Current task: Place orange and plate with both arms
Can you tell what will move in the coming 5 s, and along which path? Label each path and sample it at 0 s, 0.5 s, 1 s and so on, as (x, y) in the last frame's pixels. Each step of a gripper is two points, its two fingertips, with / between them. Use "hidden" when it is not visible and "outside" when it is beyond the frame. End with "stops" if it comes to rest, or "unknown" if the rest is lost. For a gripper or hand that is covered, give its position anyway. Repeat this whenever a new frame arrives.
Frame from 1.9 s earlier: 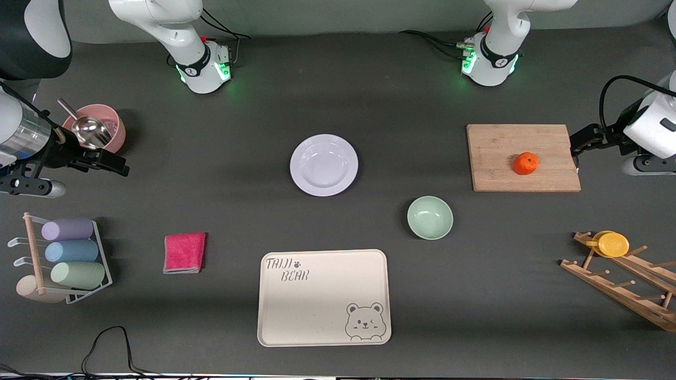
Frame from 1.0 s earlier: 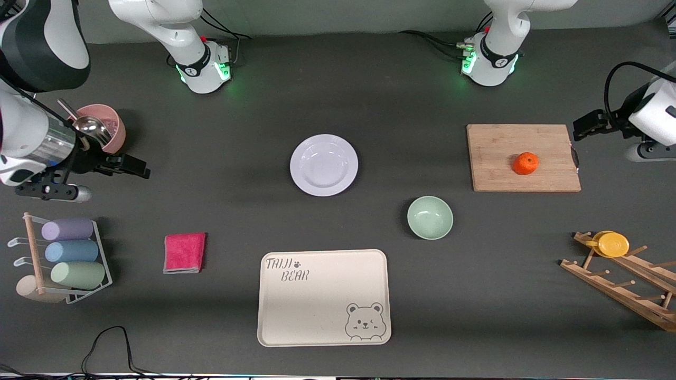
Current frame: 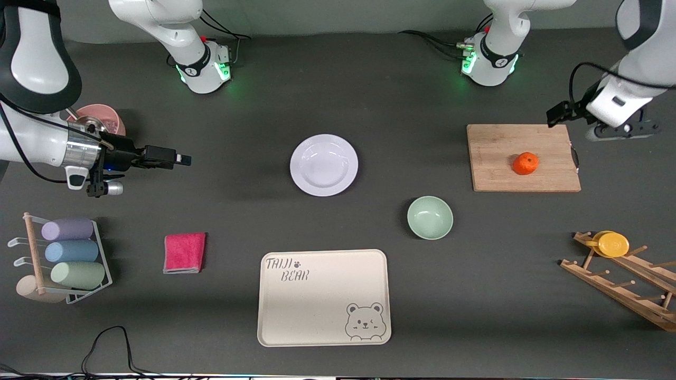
orange: (525, 164) (525, 164) (525, 164) (525, 164) (525, 164) (534, 153) (551, 134) (544, 121) (426, 152) (347, 161) hidden
robot's left gripper: (550, 125)/(586, 122) (530, 151)/(561, 148) (513, 160)/(541, 156) (512, 160)/(539, 157) (515, 161)/(534, 159) (516, 159)/(535, 157) (562, 131)/(587, 128) (531, 115)/(558, 113) (412, 148)/(436, 141) (332, 157)/(351, 149) (312, 162)/(328, 155)
robot's right gripper: (174, 165)/(190, 162) (194, 164)/(205, 157) (212, 168)/(219, 158) (225, 172)/(230, 161) (236, 174)/(242, 164) (248, 168)/(255, 159) (254, 170)/(263, 161) (257, 172)/(266, 163) stops

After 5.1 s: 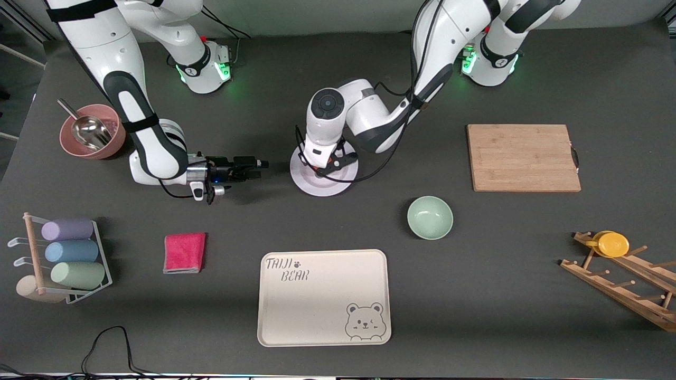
orange: hidden hidden hidden hidden (325, 161) (327, 161) (329, 161) (330, 164) (331, 166) (336, 178) (338, 220)
pale lavender plate: (323, 165) (323, 165) (323, 165) (323, 165) (323, 165) (325, 164) (327, 164) (327, 166) (327, 169) (327, 180) (327, 221)
robot's left gripper: (311, 163)/(328, 155) (312, 163)/(329, 155) (311, 165)/(335, 153) (370, 187)/(400, 173) (486, 187)/(524, 181) (549, 167)/(590, 163) (579, 151)/(621, 145) (584, 138)/(630, 133) (573, 144)/(618, 140) (567, 146)/(612, 142) (565, 150)/(609, 146)
robot's right gripper: (261, 174)/(268, 164) (269, 173)/(276, 165) (273, 175)/(280, 165) (282, 175)/(289, 165) (287, 177)/(295, 167) (294, 176)/(303, 166) (301, 174)/(302, 172) (302, 174)/(303, 173) (301, 175)/(302, 175) (297, 185)/(298, 185) (293, 228)/(293, 227)

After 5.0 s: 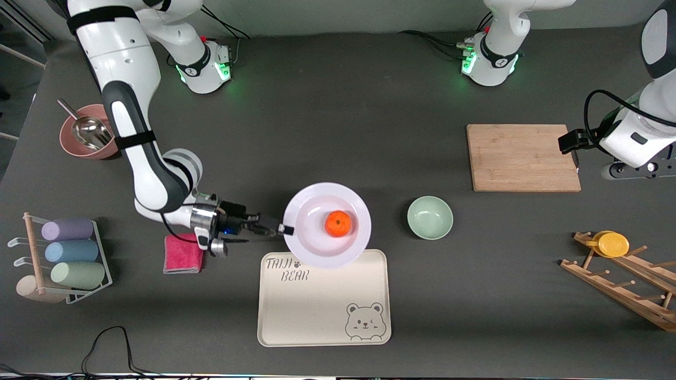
orange: (338, 224) (337, 260) (337, 287) stops
pale lavender plate: (327, 225) (327, 261) (328, 289) stops
robot's left gripper: (565, 150)/(609, 146) (564, 150)/(608, 147) (564, 151)/(608, 147) (564, 151)/(608, 147) (563, 151)/(607, 147) (563, 151)/(607, 148) (563, 151)/(607, 148) (563, 152)/(606, 148) (562, 152)/(605, 148) (569, 145)/(615, 141) (585, 136)/(630, 130)
robot's right gripper: (294, 233)/(294, 232) (290, 285)/(290, 285) (295, 295)/(295, 295) (298, 292)/(298, 292) (296, 293)/(298, 293) (280, 294)/(290, 291) (245, 291)/(263, 284) (155, 262)/(185, 252) (103, 190)/(140, 192) (98, 162)/(135, 163) (95, 150)/(133, 152)

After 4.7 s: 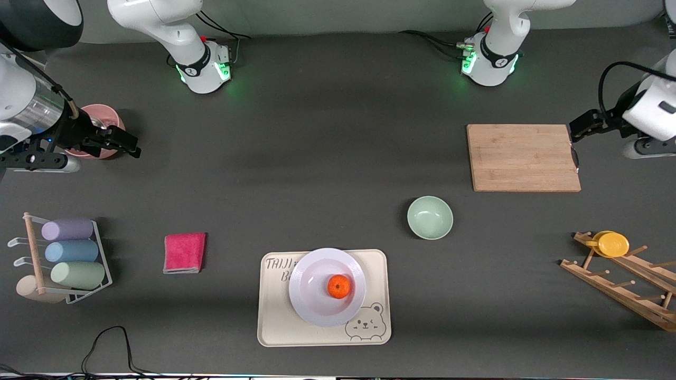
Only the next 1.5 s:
robot's right gripper: (100, 154)/(137, 155) (86, 150)/(123, 152) (70, 146)/(107, 149) (73, 150)/(110, 153)

